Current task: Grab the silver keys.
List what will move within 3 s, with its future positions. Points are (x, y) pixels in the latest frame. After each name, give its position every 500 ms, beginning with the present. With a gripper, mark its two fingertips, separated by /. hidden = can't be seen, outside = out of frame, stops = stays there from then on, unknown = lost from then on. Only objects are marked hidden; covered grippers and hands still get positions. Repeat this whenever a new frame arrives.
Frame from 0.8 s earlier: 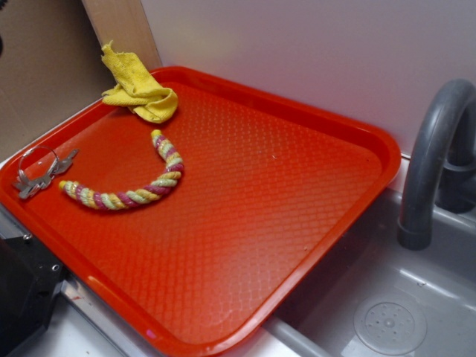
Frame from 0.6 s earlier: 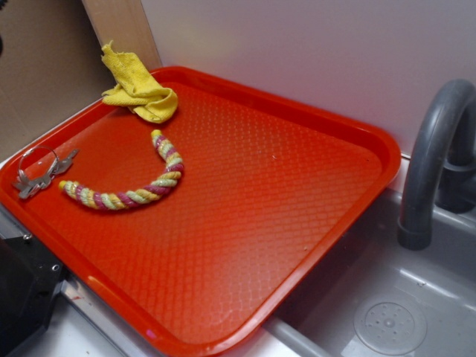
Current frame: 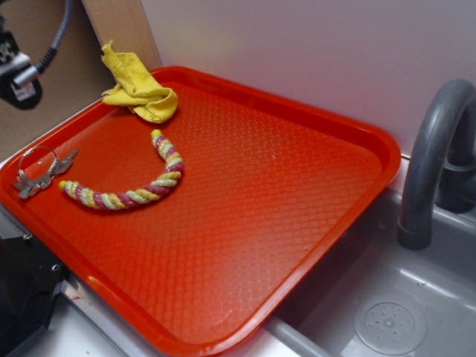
silver keys on a ring: (42, 173) (42, 173) (42, 173) (42, 173) (39, 174) (35, 176) (31, 177)
robot's right gripper: outside/(23, 94) outside/(30, 103) outside/(21, 112) (16, 122)/(47, 130) (18, 147)/(45, 160) (38, 163)/(55, 172) (27, 156)/(35, 161)

